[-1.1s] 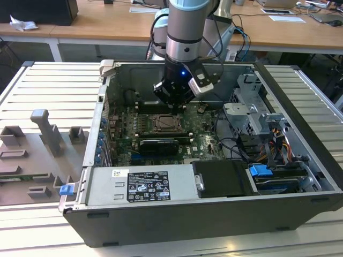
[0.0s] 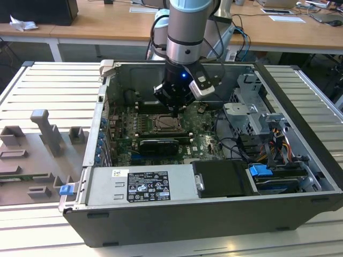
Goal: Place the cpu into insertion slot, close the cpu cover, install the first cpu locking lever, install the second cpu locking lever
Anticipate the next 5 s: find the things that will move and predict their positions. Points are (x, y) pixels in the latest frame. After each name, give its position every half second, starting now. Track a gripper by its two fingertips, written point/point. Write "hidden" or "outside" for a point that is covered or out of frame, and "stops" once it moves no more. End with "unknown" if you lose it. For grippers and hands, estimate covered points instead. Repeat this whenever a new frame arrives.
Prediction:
metal cpu locking lever: (177, 116) (178, 116) (178, 117) (178, 118) (178, 119) (178, 120) (178, 121) (179, 122) stops
gripper: (175, 116)/(174, 116) (175, 116)/(175, 116) (175, 118)/(175, 118) (176, 120)/(175, 120) (176, 122)/(176, 122) (176, 123)/(176, 123) (177, 126)/(176, 126) (177, 128)/(177, 128) (177, 130)/(177, 131) stops

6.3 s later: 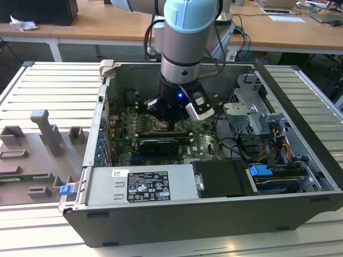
gripper: (170, 129)/(170, 129) (166, 128)/(166, 128) (163, 128)/(163, 128) (163, 129)/(163, 129) (161, 130)/(161, 130) (158, 130)/(158, 130) (157, 131)/(156, 131) (156, 132)/(156, 132) stops

